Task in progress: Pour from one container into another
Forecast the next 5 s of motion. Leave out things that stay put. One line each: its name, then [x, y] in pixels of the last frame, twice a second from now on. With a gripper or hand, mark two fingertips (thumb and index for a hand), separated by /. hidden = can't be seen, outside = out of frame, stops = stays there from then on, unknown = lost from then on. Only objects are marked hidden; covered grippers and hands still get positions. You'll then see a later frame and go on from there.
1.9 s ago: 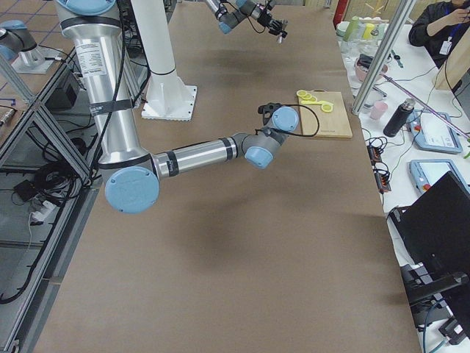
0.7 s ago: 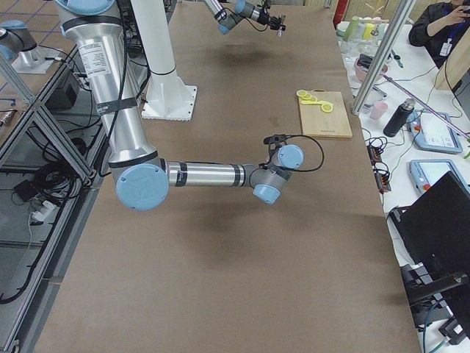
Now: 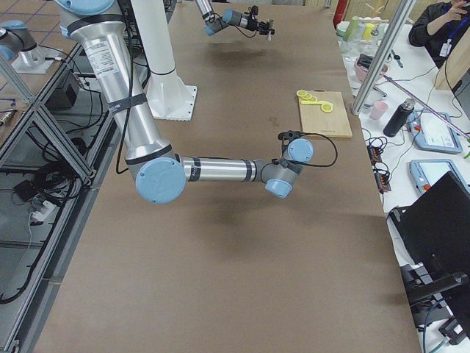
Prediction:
steel jigger: [269, 31] [262, 32] [259, 36] [256, 39] stops
robot's left gripper: [273, 32]/[273, 34] [264, 34]/[264, 35] [261, 38]/[261, 39] [259, 41]/[259, 42] [258, 42]/[259, 43] [258, 42]/[258, 44] [256, 36]/[257, 42] [253, 30]/[254, 36] [250, 26]/[250, 33] [251, 24]/[250, 31] [257, 22]/[256, 30]
robot's right gripper: [280, 165]/[291, 164] [282, 171]/[292, 170] [281, 171]/[291, 170] [279, 173]/[289, 171] [277, 176]/[287, 174] [276, 177]/[286, 175] [275, 176]/[285, 173] [274, 175]/[285, 173] [274, 174]/[285, 172] [274, 173]/[284, 172] [270, 174]/[289, 171]

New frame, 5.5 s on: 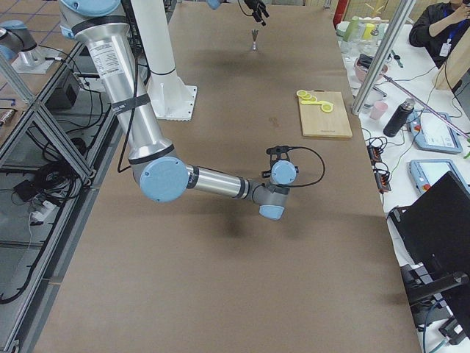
person's hand: [463, 7]/[469, 5] [463, 8]/[469, 6] [463, 8]/[469, 6] [463, 9]/[469, 8] [463, 12]/[469, 11] [464, 15]/[469, 14] [465, 17]/[469, 17] [462, 25]/[466, 25] [454, 39]/[456, 43] [447, 54]/[446, 61] [444, 60]/[442, 68]
robot's left gripper: [267, 18]/[264, 26] [270, 9]/[271, 14] [267, 2]/[268, 9] outside outside outside outside outside outside outside outside
robot's right gripper: [270, 173]/[289, 170] [271, 170]/[290, 169] [271, 166]/[291, 167] [276, 158]/[295, 161] [296, 140]/[316, 147] [324, 130]/[345, 141] [335, 142]/[353, 157] [331, 170]/[343, 190] [315, 195]/[321, 219] [292, 209]/[291, 234] [280, 215]/[274, 239]

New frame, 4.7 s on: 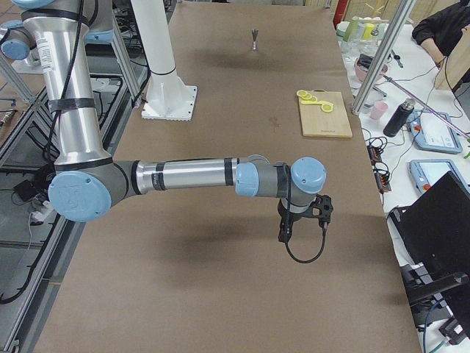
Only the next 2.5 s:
robot's right gripper: [285, 212]/[282, 237] [276, 219]/[270, 243] [266, 229]/[259, 253] [265, 231]/[258, 255] [270, 224]/[263, 248] [267, 224]/[259, 248]

